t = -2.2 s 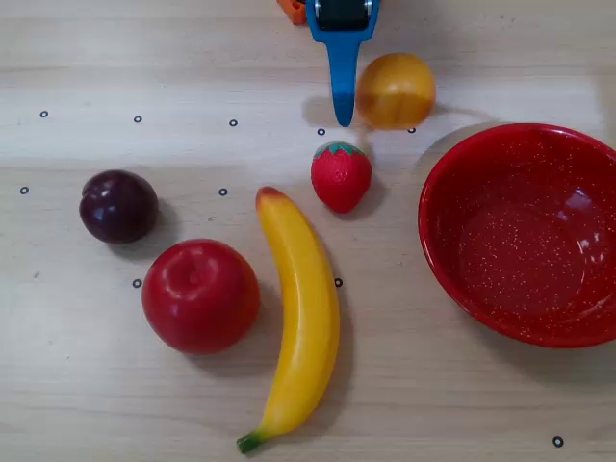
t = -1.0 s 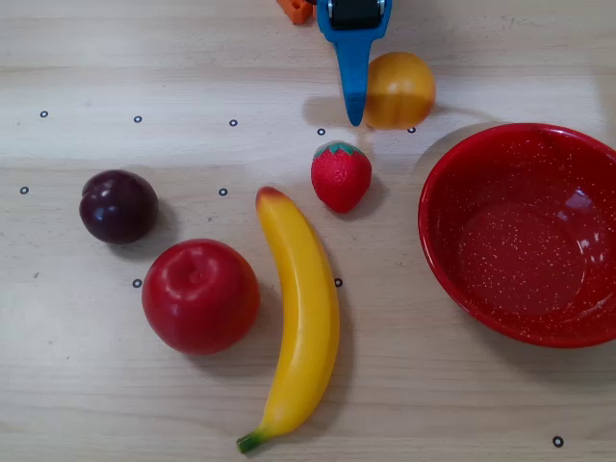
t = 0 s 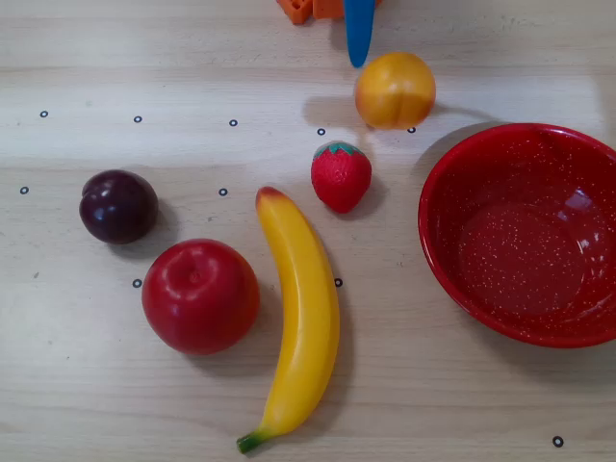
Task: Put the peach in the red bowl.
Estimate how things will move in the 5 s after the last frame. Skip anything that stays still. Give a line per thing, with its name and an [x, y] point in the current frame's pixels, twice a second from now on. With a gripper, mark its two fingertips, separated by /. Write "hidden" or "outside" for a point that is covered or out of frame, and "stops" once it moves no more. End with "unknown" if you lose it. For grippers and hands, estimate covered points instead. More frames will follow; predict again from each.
blue robot gripper: [357, 64]/[356, 58] [372, 82]/[371, 71] [386, 100]/[385, 85] [397, 116]/[397, 95] [397, 128]/[398, 91] [397, 139]/[400, 87] [401, 148]/[403, 90] [407, 155]/[407, 94] [406, 161]/[406, 98] [396, 164]/[397, 103] [396, 163]/[397, 103]

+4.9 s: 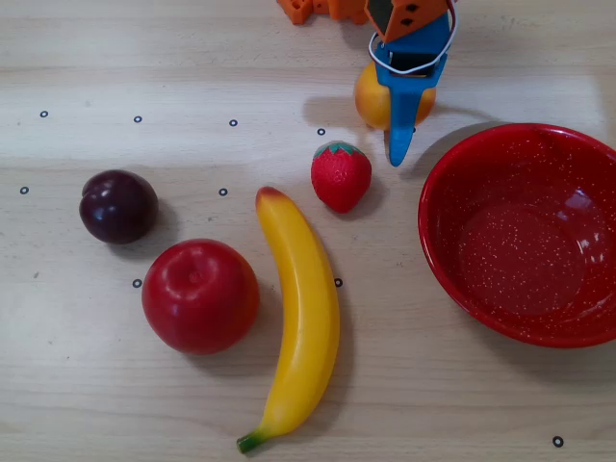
yellow-orange peach: [396, 91] [396, 91] [397, 99] [398, 101] [403, 84] [442, 71] [516, 108] [558, 156] [552, 220] [547, 284] [563, 275]
blue robot gripper: [396, 164]/[397, 103] [397, 162]/[397, 104] [397, 152]/[397, 109] [398, 151]/[397, 111] [404, 135]/[402, 97] [453, 119]/[436, 91] [549, 141]/[503, 128] [608, 159]/[549, 153] [612, 172]/[561, 161] [614, 185]/[574, 169] [503, 161]/[478, 147]

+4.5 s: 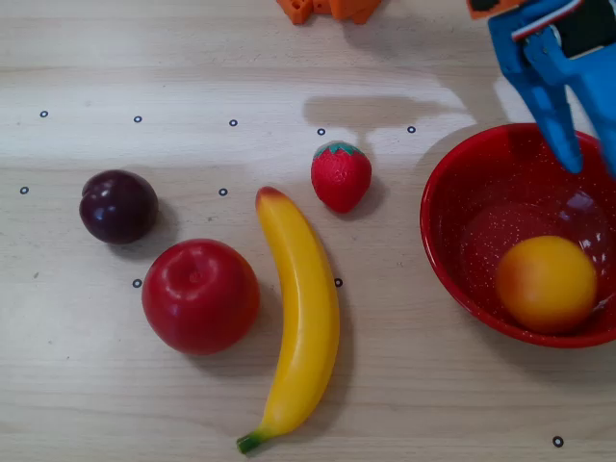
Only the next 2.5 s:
yellow-orange peach: [547, 284] [563, 275] [579, 266] [578, 267] [567, 275] [560, 280]
blue robot gripper: [614, 185]/[574, 169] [503, 161]/[478, 147] [389, 137]/[382, 125] [343, 127]/[343, 116] stops

